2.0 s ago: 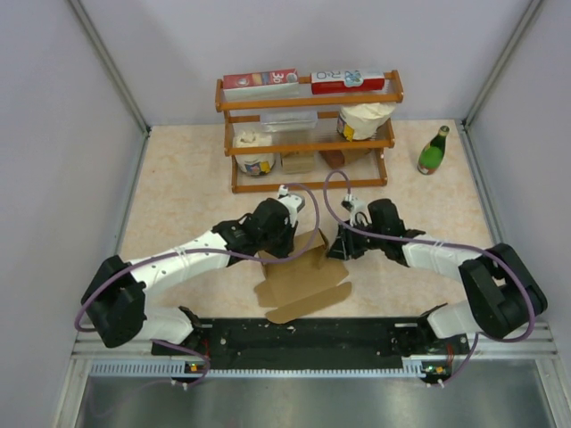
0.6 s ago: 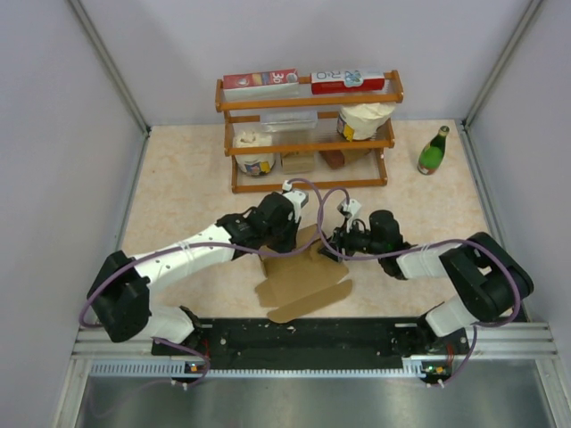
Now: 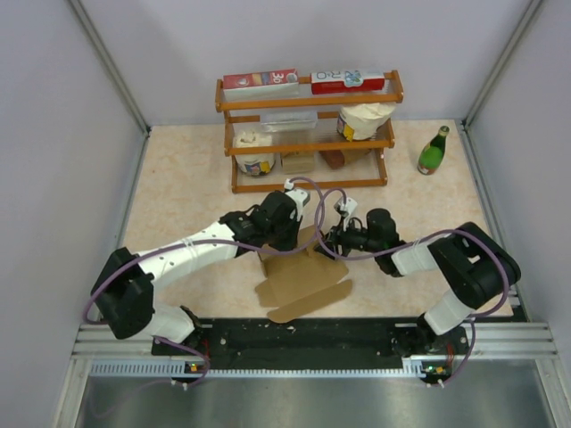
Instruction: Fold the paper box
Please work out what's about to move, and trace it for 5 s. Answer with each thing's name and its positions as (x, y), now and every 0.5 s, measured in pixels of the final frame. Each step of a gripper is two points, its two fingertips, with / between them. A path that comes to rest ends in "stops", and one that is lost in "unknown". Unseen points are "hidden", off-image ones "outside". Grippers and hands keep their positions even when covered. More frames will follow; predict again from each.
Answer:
brown cardboard box: (302, 276) (302, 274) (306, 274) (312, 271) (310, 265) (313, 267) (319, 268) (324, 267) (330, 275) stops
robot's left gripper: (295, 244)/(296, 244) (297, 241)/(298, 241) (299, 246)/(300, 246) (303, 247)/(304, 248) (283, 214)/(286, 215) (274, 233)/(275, 234) (291, 244)/(292, 244) (294, 247)/(294, 247) (289, 248)/(290, 248) (277, 242)/(279, 242) (298, 229)/(314, 238)
robot's right gripper: (313, 247)/(320, 239) (311, 242)/(316, 235) (307, 236)/(311, 231) (308, 231)/(310, 228) (308, 228)/(309, 227) (308, 232)/(309, 231) (308, 232)/(309, 231) (309, 231)/(311, 229) (314, 241)/(319, 234) (331, 237)/(342, 231) (359, 244)/(375, 247)

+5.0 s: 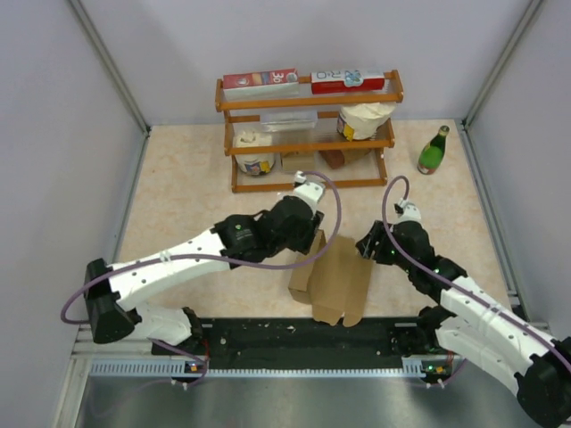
brown cardboard box: (331, 277) (331, 277) (331, 277) (331, 278) (330, 281) (327, 282) (318, 280) (305, 275) stops
robot's left gripper: (297, 227)/(312, 236) (309, 249)/(330, 265) (304, 252)/(320, 264) (302, 254)/(310, 260) (288, 257)/(290, 259) (279, 261)/(281, 262) (273, 263)/(275, 264) (262, 263)/(264, 264) stops
robot's right gripper: (358, 244)/(374, 247) (383, 229)/(399, 237) (387, 231)/(403, 240) (388, 231)/(402, 239) (378, 220)/(393, 226) (348, 191)/(363, 192) (306, 178)/(321, 178) (282, 183)/(296, 182) (277, 197)/(291, 195) (279, 202)/(294, 200) (281, 211)/(295, 210)

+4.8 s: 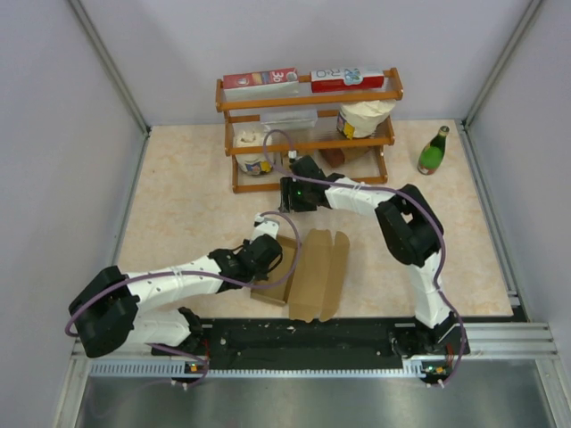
small clear plastic bag: (284, 202) (283, 202) (279, 201) (291, 204) (293, 205) (293, 205) (292, 205) (291, 204) (292, 200) (296, 190) (298, 212)
robot's right gripper: (281, 211)/(296, 210) (281, 212)/(291, 211) (283, 210)/(285, 210) (294, 208)/(294, 208) (294, 197)/(302, 196) (289, 217)/(301, 219) (287, 211)/(298, 215) (289, 207)/(297, 211) (292, 208)/(292, 209) (301, 198)/(302, 198) (305, 205)/(305, 205)

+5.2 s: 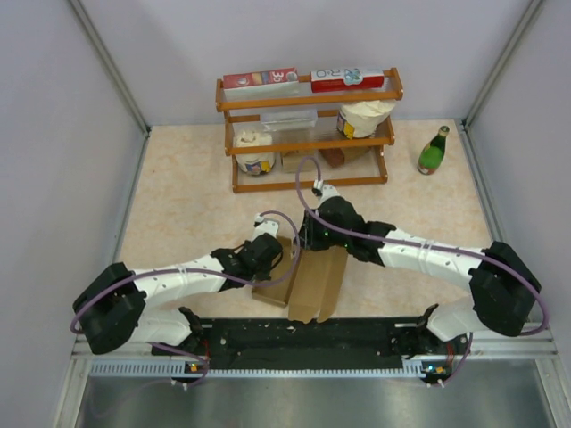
brown cardboard box: (302, 275) (302, 274) (305, 274) (307, 271) (311, 266) (325, 256) (327, 253) (328, 259) (326, 257) (321, 257) (321, 259)
small clear plastic bag: (296, 245) (301, 251) (303, 252) (303, 259) (302, 270) (319, 270) (322, 286) (330, 291) (333, 285) stops
robot's left gripper: (262, 266)/(264, 267) (263, 268)/(265, 268) (266, 267)/(267, 267) (267, 267)/(269, 267) (266, 261)/(291, 265) (268, 241)/(292, 245) (259, 247)/(280, 249) (256, 237)/(273, 238) (275, 230)/(289, 241) (269, 223)/(286, 236) (280, 229)/(289, 239)
robot's right gripper: (295, 240)/(300, 240) (328, 242)/(345, 242) (344, 262)/(363, 264) (335, 272)/(343, 274) (336, 256)/(336, 256) (343, 243)/(343, 243) (342, 240)/(342, 240) (344, 240)/(344, 240) (331, 232)/(331, 232) (325, 236)/(325, 235) (324, 236)/(325, 236)

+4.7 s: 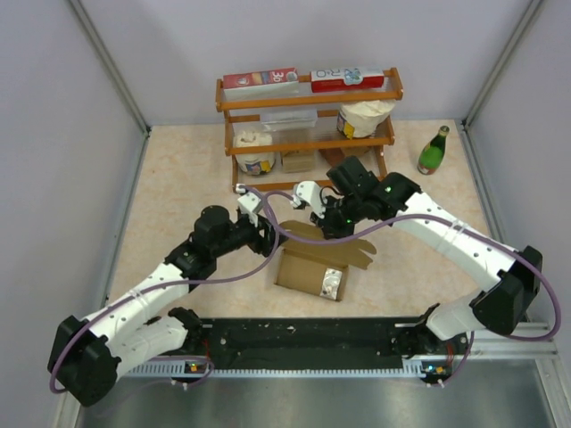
brown cardboard box: (321, 259) (321, 259) (320, 258) (318, 252) (316, 247) (314, 246) (313, 246) (312, 245) (310, 242) stops
small clear plastic bag: (331, 283) (331, 285) (331, 285) (332, 279) (333, 274) (332, 273) (331, 273) (330, 273) (328, 269) (330, 260) (331, 259)
robot's left gripper: (273, 223)/(287, 236) (284, 233)/(286, 236) (284, 235)/(284, 235) (282, 232)/(282, 232) (281, 231)/(281, 231) (281, 231)/(281, 231) (279, 230)/(279, 230) (279, 229)/(279, 229) (278, 227)/(278, 227) (275, 224)/(275, 224) (277, 228)/(277, 228)
robot's right gripper: (325, 237)/(325, 236) (324, 236)/(324, 236) (321, 234)/(323, 226) (351, 228)/(368, 216) (347, 226)/(365, 216) (348, 225)/(357, 221) (348, 232)/(360, 227) (350, 235)/(355, 233) (347, 232)/(348, 232) (342, 224)/(342, 224) (339, 228)/(340, 228)

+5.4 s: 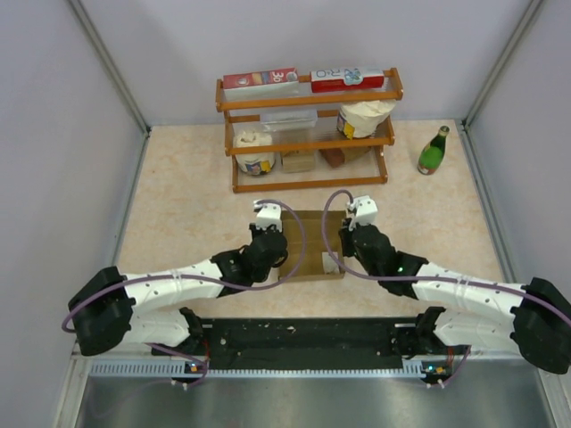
brown cardboard box: (311, 244) (316, 252) (318, 257) (320, 254) (318, 254) (315, 259) (313, 269) (317, 271) stops
small clear plastic bag: (330, 262) (335, 267) (337, 270) (338, 265) (337, 264) (335, 268) (333, 274) (336, 273) stops
robot's left gripper: (277, 231)/(277, 231) (281, 239)/(281, 239) (281, 245)/(281, 245) (282, 239)/(282, 239) (285, 239)/(285, 239) (281, 245)/(281, 245) (274, 257)/(281, 257) (264, 268)/(298, 269) (258, 269)/(290, 271) (245, 248)/(269, 252) (273, 223)/(299, 232)
robot's right gripper: (339, 231)/(341, 230) (342, 240)/(343, 240) (344, 245)/(345, 245) (347, 237)/(347, 237) (349, 239)/(349, 239) (345, 243)/(346, 243) (342, 254)/(343, 254) (347, 254)/(347, 254) stops

